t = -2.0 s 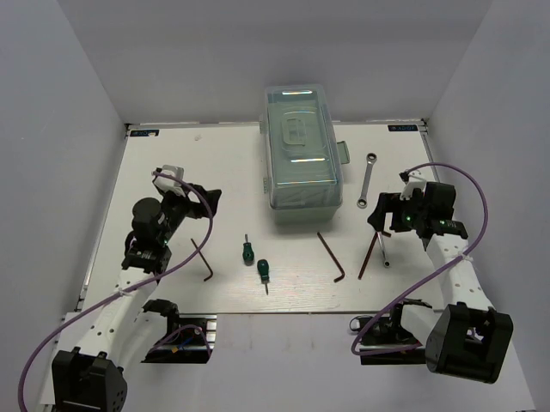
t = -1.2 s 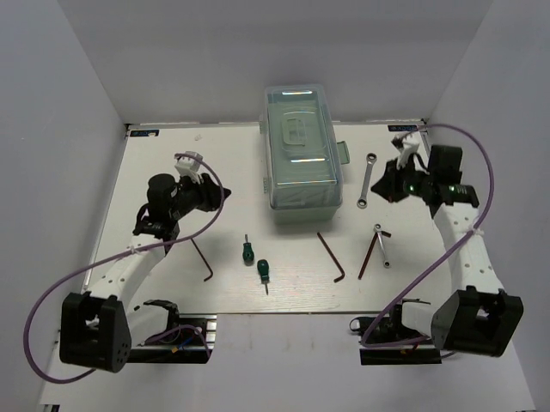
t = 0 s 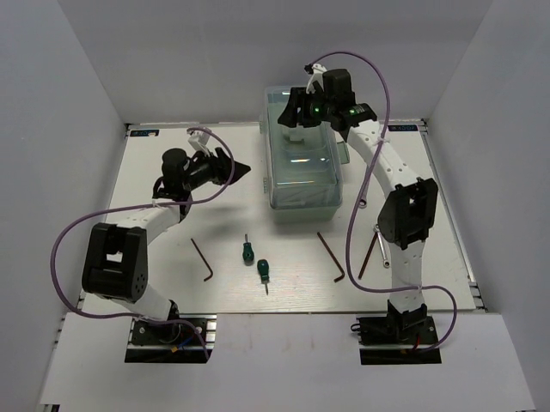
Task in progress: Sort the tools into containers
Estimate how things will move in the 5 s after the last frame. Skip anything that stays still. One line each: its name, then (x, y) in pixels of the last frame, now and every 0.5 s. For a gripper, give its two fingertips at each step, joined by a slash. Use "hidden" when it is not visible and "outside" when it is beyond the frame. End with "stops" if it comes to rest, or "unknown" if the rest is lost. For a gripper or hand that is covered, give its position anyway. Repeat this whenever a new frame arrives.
robot's left gripper: (238, 165)/(250, 168) (248, 151)/(256, 153) (261, 147)/(268, 150) (267, 148)/(275, 151) (264, 126)/(275, 131) (282, 131)/(292, 135) (287, 128)/(299, 132) (291, 126)/(295, 126) (299, 119)/(300, 119) (296, 114)/(297, 114) (282, 100)/(283, 100)
robot's right gripper: (279, 120)/(293, 119) (276, 125)/(289, 126) (277, 127)/(288, 129) (279, 126)/(288, 129) (280, 125)/(289, 128) (282, 124)/(289, 128) (283, 120)/(296, 126) (349, 116)/(365, 122) (360, 154)/(375, 163) (354, 157)/(365, 166) (346, 167)/(355, 177)

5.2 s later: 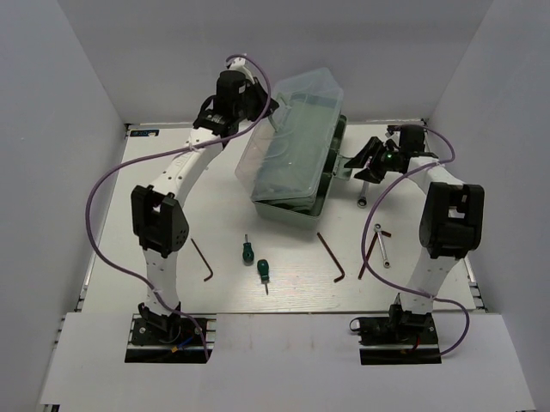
green toolbox with clear lid: (292, 150) (276, 151) (263, 152) (259, 152) (256, 153) (270, 153) (271, 153) (270, 152) (273, 153) (278, 155) (278, 155)
robot's left gripper: (275, 103)/(275, 103) (242, 112)/(242, 112) (241, 113)/(241, 112) (235, 112)/(236, 112) (224, 117)/(224, 117) (208, 128)/(208, 127) (204, 140)/(205, 140) (204, 138)/(204, 138) (181, 136)/(194, 122) (175, 136)/(188, 122) (176, 134)/(182, 132)
robot's right gripper: (346, 166)/(355, 175) (341, 160)/(346, 167) (318, 155)/(323, 162) (310, 162)/(314, 166) (314, 166)/(315, 167) (333, 157)/(334, 158) (342, 153)/(343, 154) (345, 152)/(346, 153) (355, 150)/(355, 151) (353, 146)/(360, 156) (365, 149)/(382, 159)

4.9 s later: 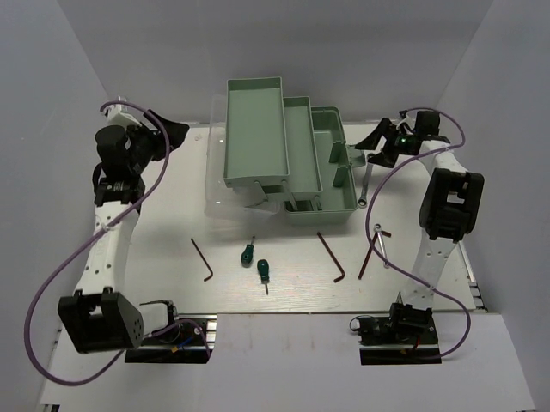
large silver wrench: (367, 180) (367, 180) (367, 180) (367, 180) (367, 180) (367, 181) (371, 184) (374, 190) (376, 190) (380, 188) (379, 169)
robot's left gripper: (171, 135)/(187, 126) (182, 182)/(197, 181) (188, 208)/(205, 209) (189, 210)/(206, 212) (189, 213)/(206, 215) (190, 215)/(207, 216) (190, 215)/(207, 217) (191, 215)/(208, 218) (191, 215)/(208, 218) (194, 216)/(210, 219) (197, 215)/(213, 219)
robot's right gripper: (357, 147)/(368, 159) (392, 172)/(392, 172) (369, 182)/(379, 183) (363, 177)/(374, 179) (362, 182)/(371, 185) (363, 187)/(369, 189) (369, 192)/(373, 193) (370, 197)/(381, 200) (376, 192)/(376, 192) (382, 194)/(385, 195) (384, 171)/(387, 172)

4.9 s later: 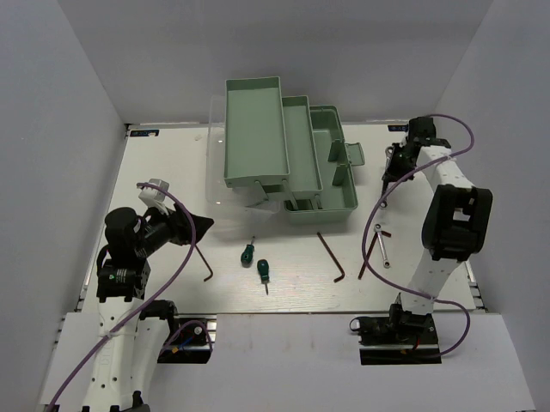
large silver wrench: (387, 179) (355, 138) (335, 173) (326, 183) stops
small silver wrench: (382, 245) (382, 245) (382, 245) (382, 245) (382, 245) (382, 245) (362, 227) (335, 202) (315, 186) stops
robot's left gripper: (196, 215)/(212, 219) (204, 217)/(217, 222) (207, 221)/(220, 226) (214, 233)/(214, 233) (211, 235)/(220, 237) (212, 235)/(221, 237) (216, 233)/(220, 234) (222, 223)/(227, 224) (237, 233)/(246, 236) (236, 249)/(251, 257) (244, 246)/(257, 251)
robot's right gripper: (385, 179)/(388, 180) (352, 140)/(355, 140) (328, 163)/(337, 163) (374, 183)/(374, 183) (380, 252)/(388, 250) (381, 250)/(385, 249) (382, 234)/(383, 234) (332, 154)/(333, 154) (323, 166)/(336, 164) (324, 237)/(329, 232) (319, 258)/(324, 250)

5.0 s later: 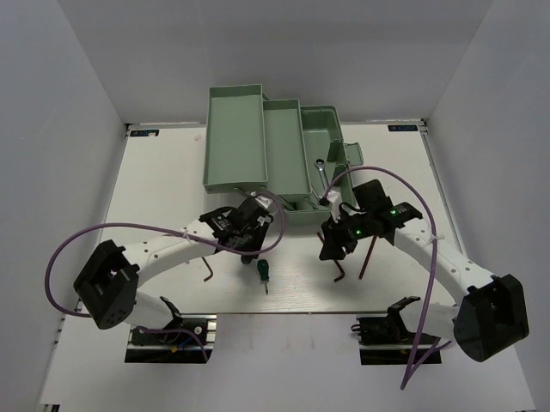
stubby green screwdriver: (248, 251) (248, 251) hidden hidden (283, 212) hidden hidden (293, 174) (293, 174) (288, 173) (287, 173)
robot's left gripper: (243, 246)/(256, 252) (244, 252)/(255, 256) (246, 249)/(258, 253) (246, 253)/(256, 256) (259, 243)/(270, 247) (285, 184)/(297, 189) (286, 166)/(297, 169) (285, 136)/(310, 142) (238, 177)/(260, 182) (175, 236)/(198, 230) (172, 243)/(195, 235)
robot's right gripper: (319, 257)/(324, 249) (314, 263)/(321, 252) (302, 275)/(311, 260) (302, 274)/(309, 261) (310, 259)/(310, 259) (314, 258)/(319, 253) (312, 261)/(319, 252) (296, 267)/(304, 260) (269, 272)/(279, 262) (252, 268)/(265, 259) (254, 273)/(267, 262)

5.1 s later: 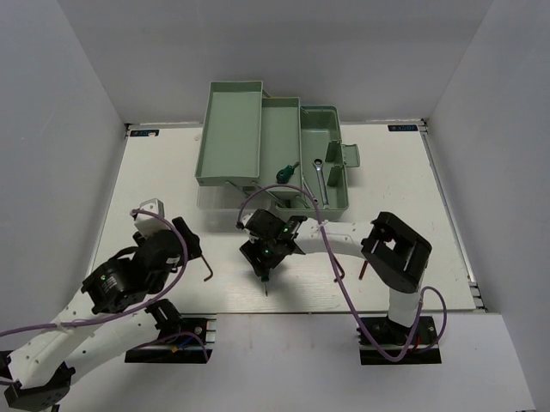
stubby green screwdriver: (264, 274) (274, 270) (280, 265) hidden (290, 158) stops
thin brown hex key: (203, 260) (203, 260) (203, 260) (203, 260) (203, 260) (203, 260) (207, 257) (215, 255) (232, 229) (233, 165) (226, 136)
robot's left gripper: (173, 244)/(197, 236) (183, 252)/(205, 244) (198, 262)/(212, 256) (198, 264)/(214, 258) (197, 263)/(208, 258) (202, 261)/(210, 257) (208, 256)/(208, 256) (216, 254)/(216, 254) (232, 233)/(232, 233) (238, 167)/(238, 167) (225, 135)/(225, 135)
robot's right gripper: (258, 273)/(270, 262) (266, 272)/(273, 265) (269, 248)/(273, 238) (275, 162)/(283, 155) (277, 154)/(295, 144) (311, 172)/(330, 163) (327, 195)/(347, 186) (333, 223)/(353, 212) (340, 258)/(346, 252) (336, 261)/(345, 251) (332, 263)/(342, 253)

